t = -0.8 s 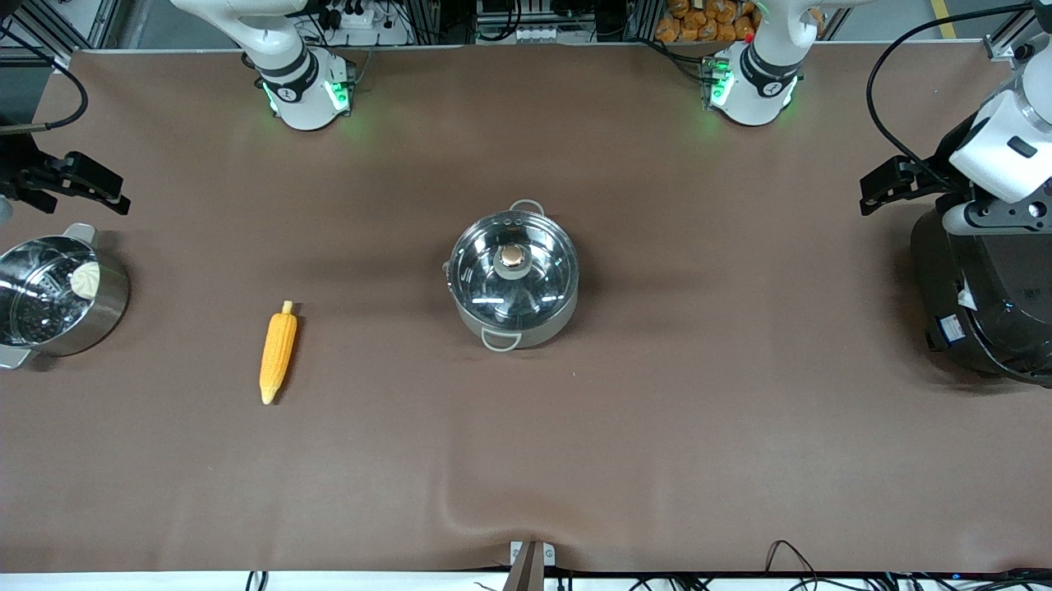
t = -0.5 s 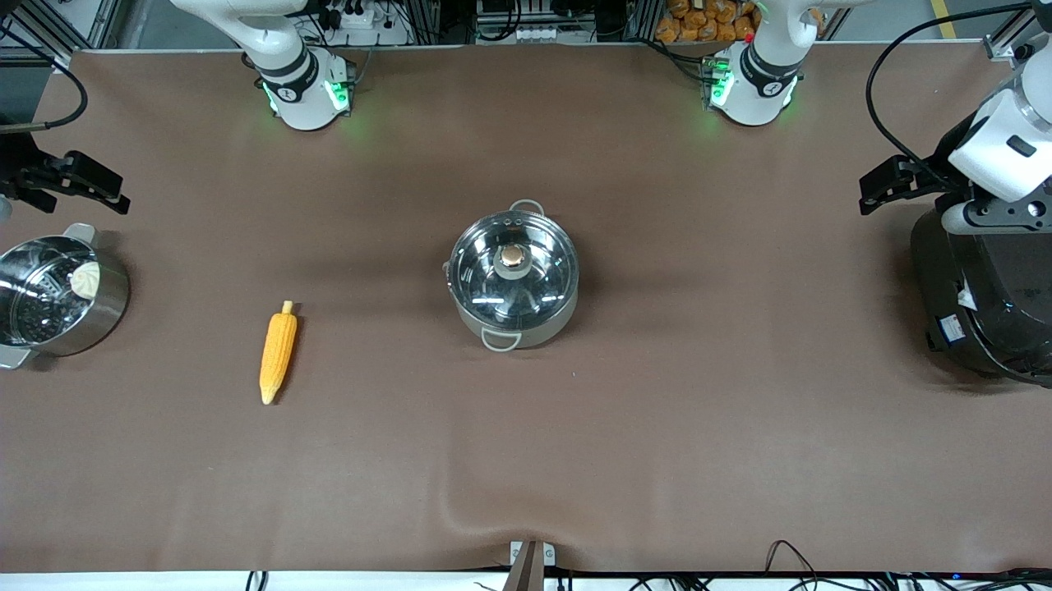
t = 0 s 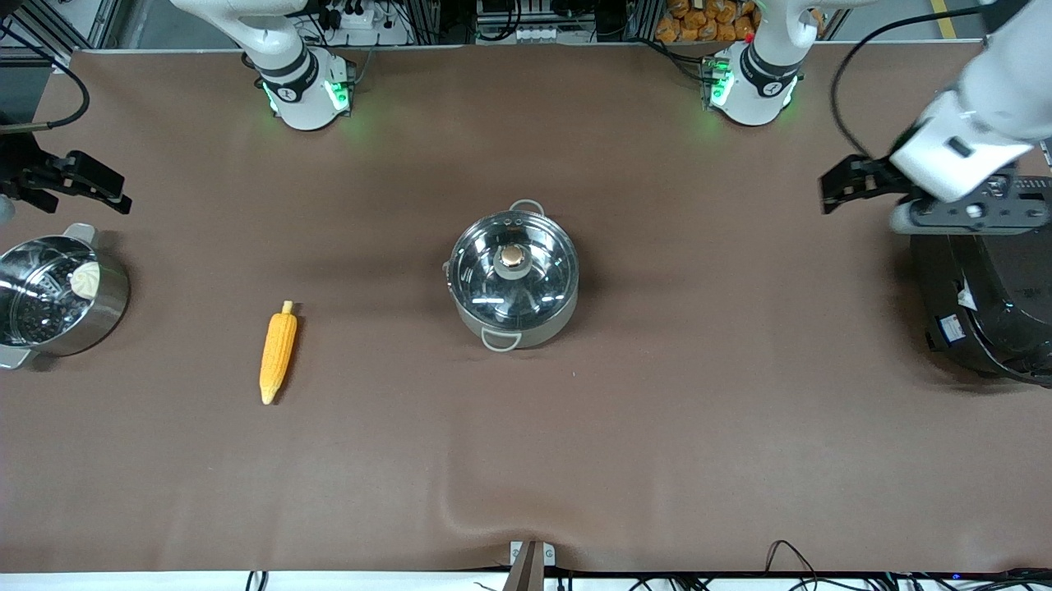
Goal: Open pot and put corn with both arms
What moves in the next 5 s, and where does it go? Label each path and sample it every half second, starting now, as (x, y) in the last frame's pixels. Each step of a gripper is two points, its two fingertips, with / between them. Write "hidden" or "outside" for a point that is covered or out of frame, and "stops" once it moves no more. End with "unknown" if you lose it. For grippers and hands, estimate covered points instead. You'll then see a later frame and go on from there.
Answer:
glass pot lid with knob: (513, 268) (513, 268) (513, 268) (513, 268) (513, 268) (513, 268) (513, 268) (513, 268) (513, 268) (519, 269) (571, 272)
robot's left gripper: (829, 209)/(898, 210) (662, 243)/(721, 228) (547, 268)/(596, 246) (505, 278)/(550, 256) (492, 272)/(536, 252) (494, 273)/(535, 254) (495, 270)/(530, 254) (499, 270)/(528, 257) (501, 269)/(524, 259) (502, 269)/(525, 259) (548, 259)/(573, 245)
robot's right gripper: (59, 207)/(127, 208) (104, 233)/(168, 232) (139, 266)/(198, 265) (159, 283)/(212, 285) (177, 290)/(226, 292) (206, 323)/(253, 324) (232, 349)/(276, 349) (246, 350)/(287, 351) (255, 342)/(296, 346) (275, 341)/(295, 342) (266, 339)/(285, 338)

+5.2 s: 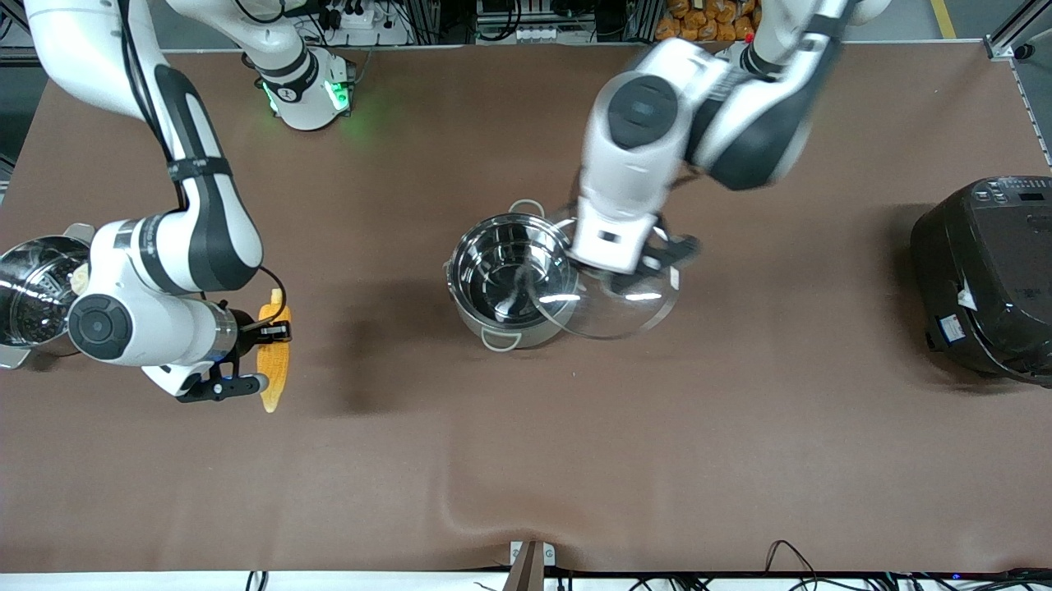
yellow corn cob: (273, 351) (362, 330) (452, 297) (506, 275) (514, 275) stops
glass pot lid with knob: (605, 274) (713, 306) (726, 309) stops
robot's left gripper: (593, 270)/(619, 256) (709, 310)/(734, 298) (723, 316)/(745, 306) (726, 311)/(747, 302) (725, 309)/(745, 300) (720, 317)/(751, 304) (739, 327)/(781, 308) (811, 294)/(865, 283) (844, 259)/(908, 249) (858, 251)/(925, 247) (857, 235)/(926, 234)
robot's right gripper: (267, 338)/(286, 336) (339, 323)/(359, 313) (450, 284)/(465, 270) (487, 279)/(499, 265) (495, 272)/(508, 259) (486, 277)/(514, 248) (397, 297)/(440, 272) (273, 306)/(330, 290) (166, 262)/(228, 253) (94, 231)/(158, 230) (83, 217)/(146, 222)

